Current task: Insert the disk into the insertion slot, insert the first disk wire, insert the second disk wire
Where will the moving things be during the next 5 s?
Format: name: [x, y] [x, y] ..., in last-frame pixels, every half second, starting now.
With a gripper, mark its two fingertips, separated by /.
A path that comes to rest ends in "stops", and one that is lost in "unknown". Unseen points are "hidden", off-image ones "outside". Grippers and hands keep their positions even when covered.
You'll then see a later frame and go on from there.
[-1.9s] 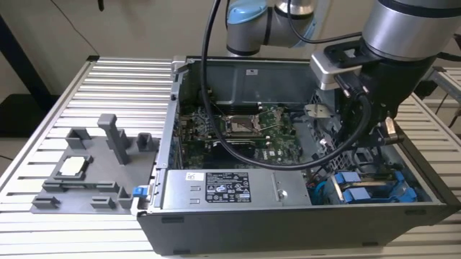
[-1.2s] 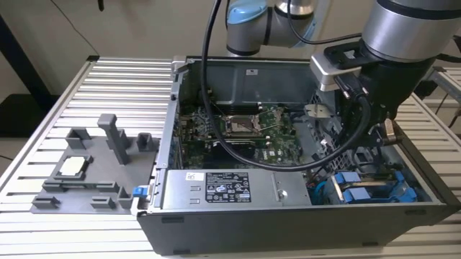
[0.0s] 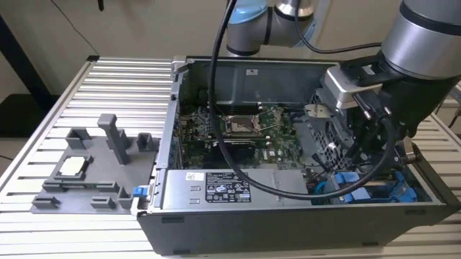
black disk cable: [342, 136] [346, 138] [348, 138] [349, 139] [351, 140] [353, 142] stops
gripper: [355, 155]/[357, 159] [360, 160]/[363, 164] [362, 161]/[364, 165] [362, 161]/[364, 165] [364, 162]/[366, 166] [366, 163]/[368, 167] [369, 166]/[371, 169] [370, 167]/[372, 171] [370, 167]/[372, 171] [369, 166]/[372, 170] [368, 163]/[372, 171]

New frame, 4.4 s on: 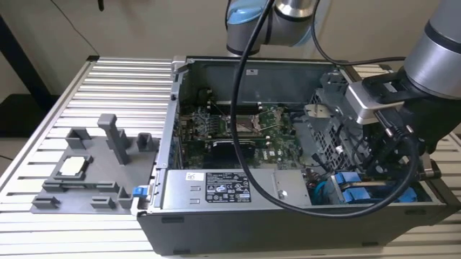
gripper: [369, 166]/[372, 170] [368, 164]/[373, 172] [365, 157]/[370, 165] [367, 160]/[370, 165] [368, 162]/[370, 165] [369, 163]/[371, 166] [371, 165]/[373, 168] [373, 168]/[374, 171] stops

